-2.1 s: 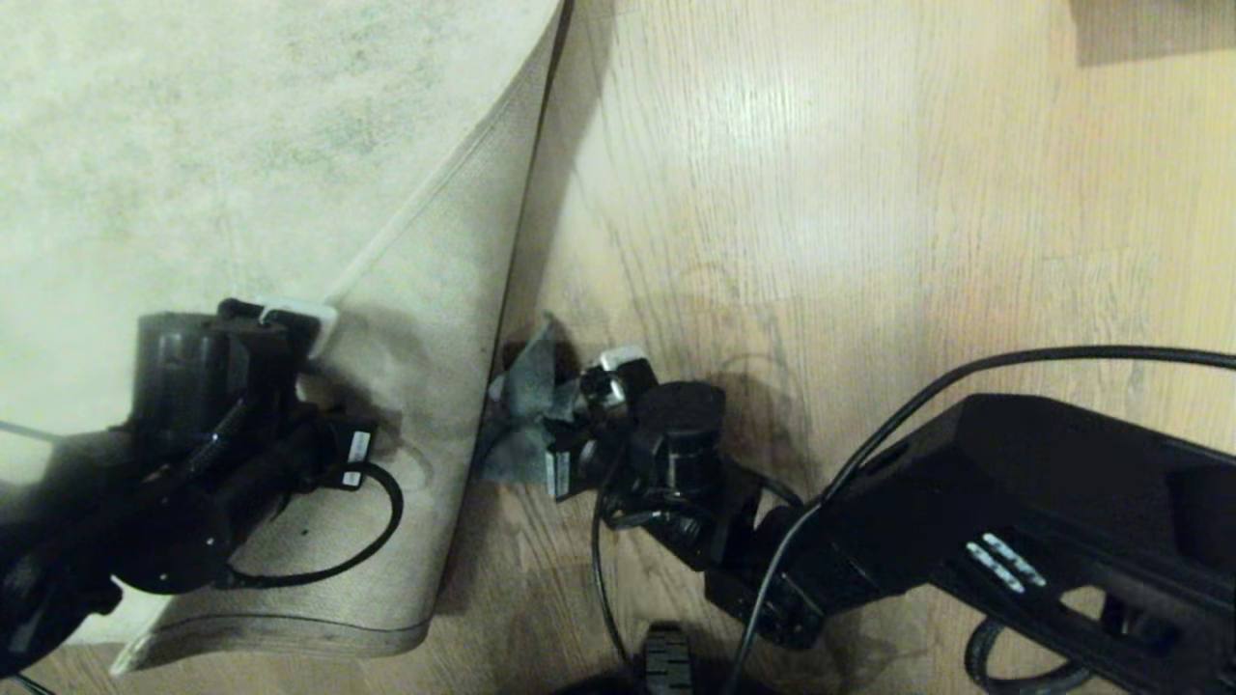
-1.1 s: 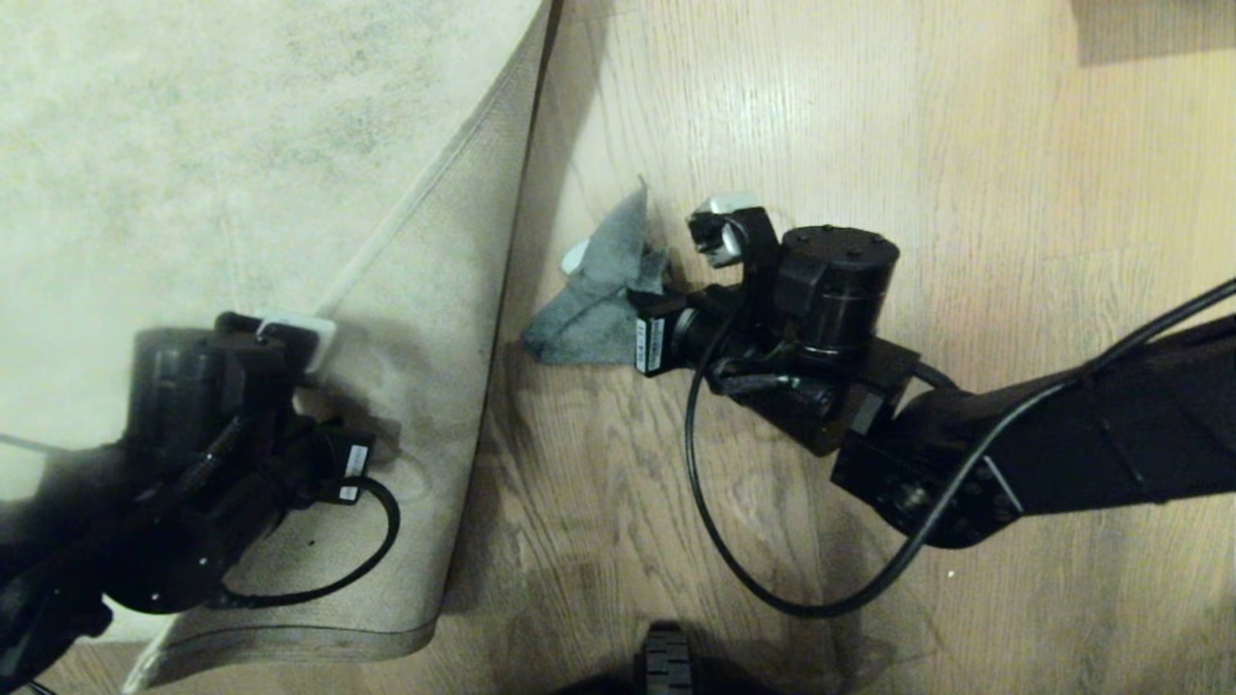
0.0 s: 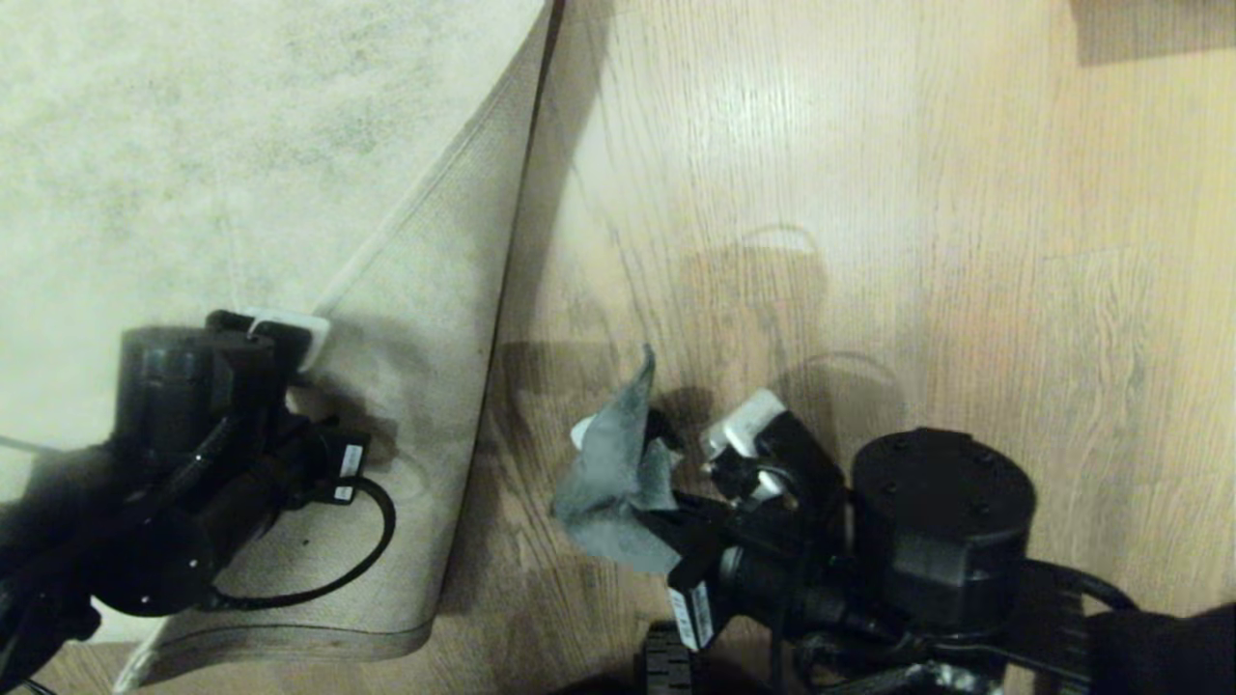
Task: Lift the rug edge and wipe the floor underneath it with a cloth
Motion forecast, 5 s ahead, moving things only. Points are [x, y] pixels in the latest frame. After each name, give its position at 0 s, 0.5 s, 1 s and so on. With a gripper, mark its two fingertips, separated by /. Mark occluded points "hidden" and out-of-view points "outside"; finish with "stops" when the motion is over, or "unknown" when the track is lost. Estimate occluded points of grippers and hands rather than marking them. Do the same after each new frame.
grey cleaning cloth: [620, 477] [533, 464] [523, 400] [543, 323] [581, 292] [625, 366] [570, 453] [510, 470] [517, 406] [533, 323] [587, 251]
robot's right gripper: [634, 494]/[638, 490] [527, 476]/[531, 474] [554, 390]/[557, 389] [580, 303]/[583, 302] [615, 265]/[619, 263] [666, 355]/[670, 353] [578, 485]/[582, 482] [510, 493]/[514, 490] [537, 403]/[540, 402] [566, 301]/[569, 300] [613, 219]/[616, 218]

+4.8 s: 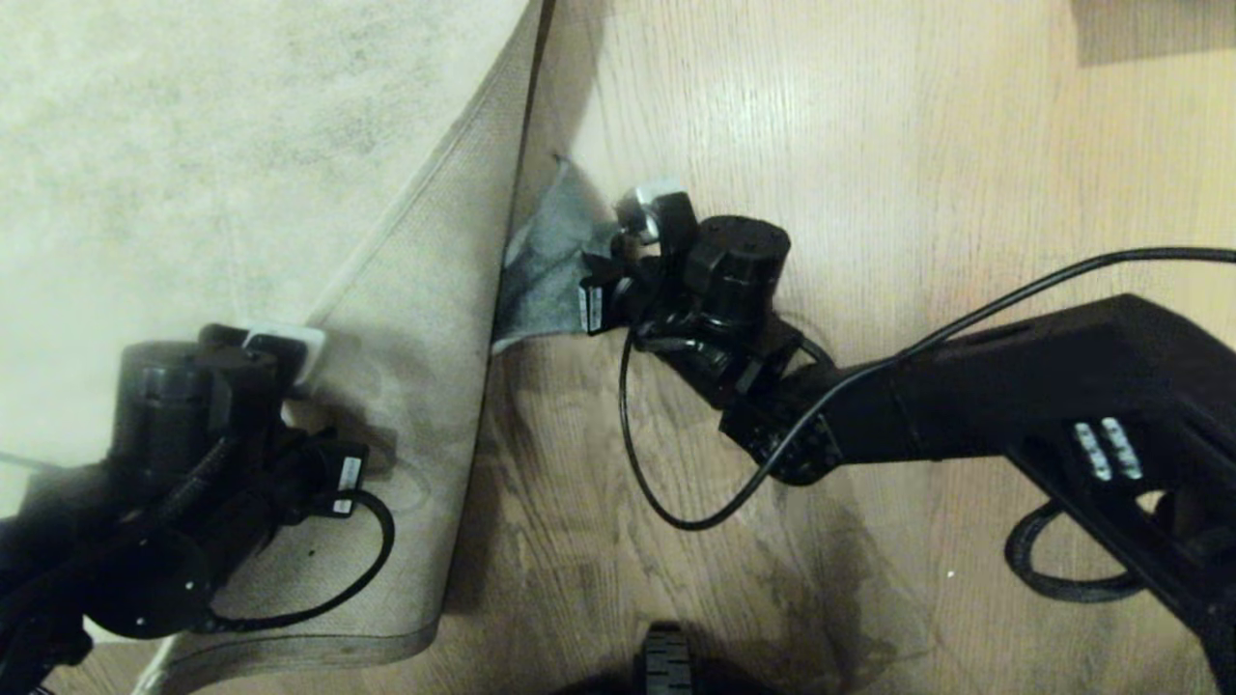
grey cleaning cloth: [550, 268] [648, 229] [836, 249] [985, 325] [1066, 416] [1142, 514] [1153, 623] [1151, 650] stops
robot's left gripper: [322, 438]/[332, 439] [326, 438]/[335, 439] [331, 438]/[340, 440] [330, 438]/[339, 439] [327, 438]/[336, 440] [327, 438]/[337, 440] [328, 439]/[337, 441] [333, 440]/[342, 442] [340, 441]/[349, 443] [348, 443]/[358, 445] [350, 447]/[359, 448]
robot's right gripper: [589, 246]/[593, 245] [697, 198]/[700, 197] [901, 231]/[905, 231] [1053, 320]/[1058, 319] [1139, 423]/[1144, 423] [1228, 522]/[1234, 522] outside outside stops

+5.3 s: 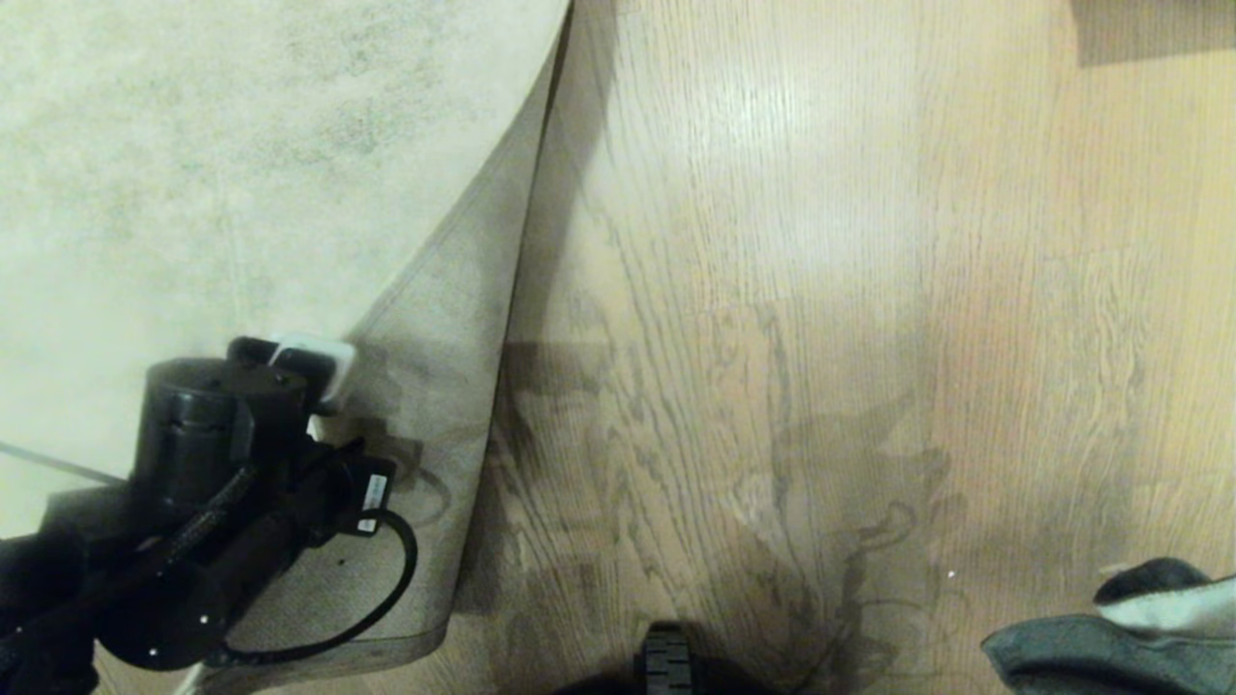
light grey rug: [259, 311] [267, 306] [275, 301] [286, 300] [306, 312] [320, 320] [324, 318] stops
robot's left gripper: [353, 448]/[362, 449] [361, 448]/[370, 450] [363, 448]/[384, 452] [347, 444]/[429, 456] [372, 426]/[481, 427] [400, 388]/[519, 382] [476, 455]/[539, 465] [562, 538]/[565, 539] [632, 578]/[634, 579] [640, 587]/[642, 589] [654, 581]/[656, 583]

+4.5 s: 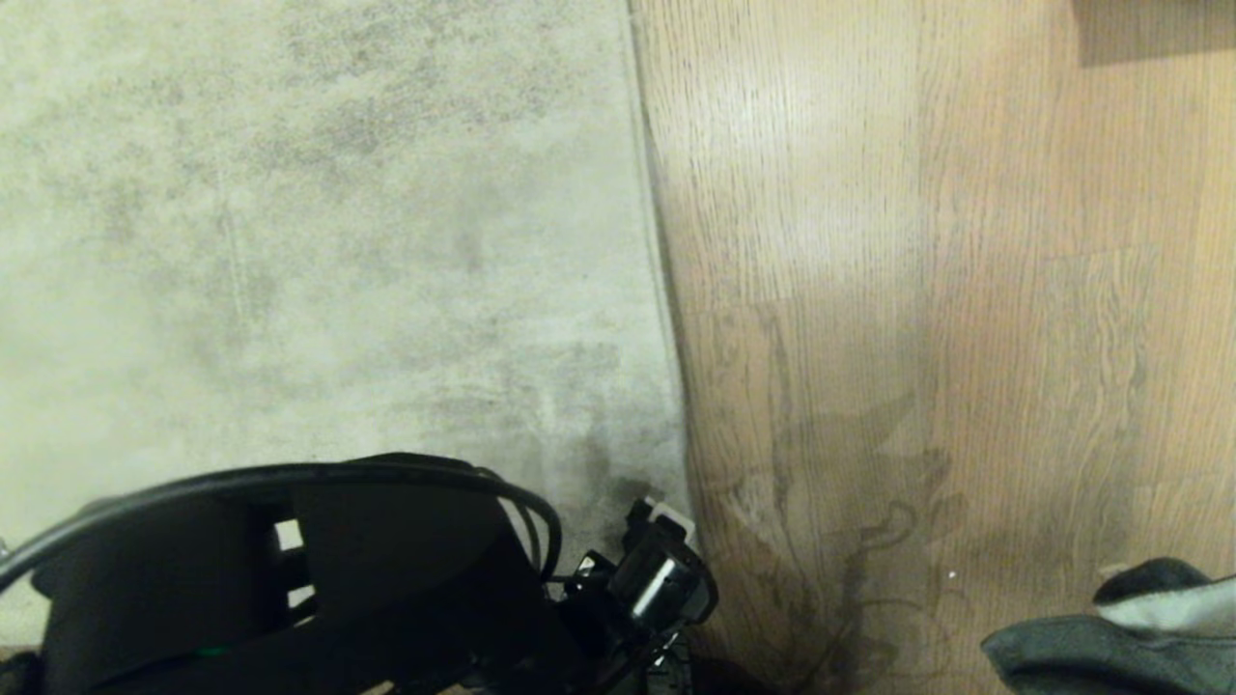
robot's left gripper: [641, 587]/[643, 588] [654, 582]/[656, 583] [643, 572]/[644, 573] [642, 548]/[643, 550] [634, 523]/[636, 525] [560, 470]/[562, 472] [452, 421]/[455, 423] [368, 448]/[370, 450] [242, 584]/[244, 585] outside outside

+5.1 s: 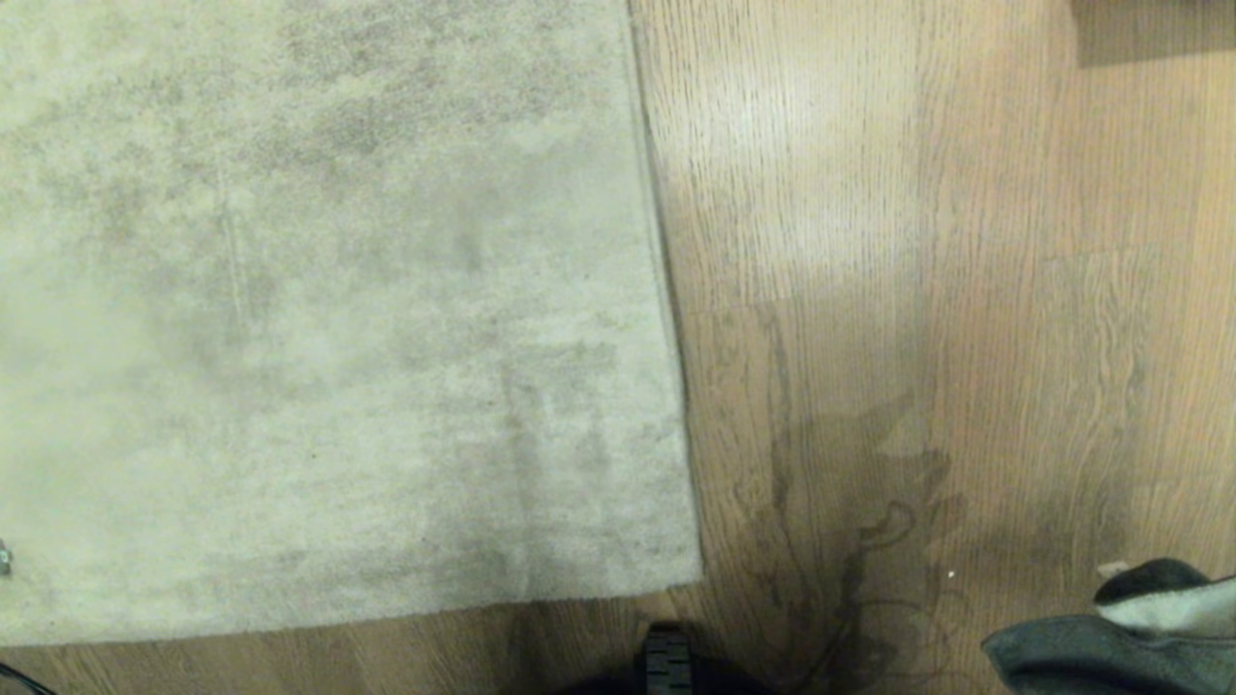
light grey rug: [330, 315] [330, 315] [330, 315] [330, 315] [330, 315] [330, 315] [330, 315] [330, 316] [329, 324] [327, 334] [326, 343]

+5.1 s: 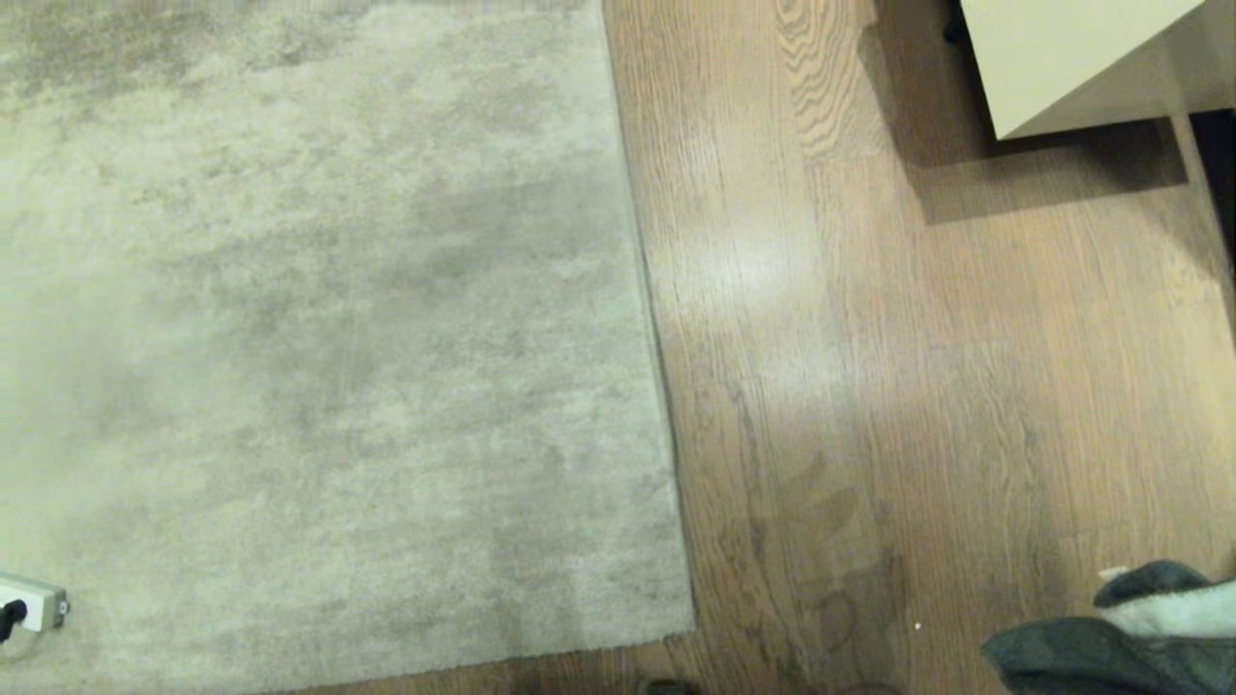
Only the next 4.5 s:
light grey rug: [326, 346] [325, 351] [324, 357] [328, 368] [335, 381] [342, 396] [347, 424] [352, 454] [357, 477] [359, 481]

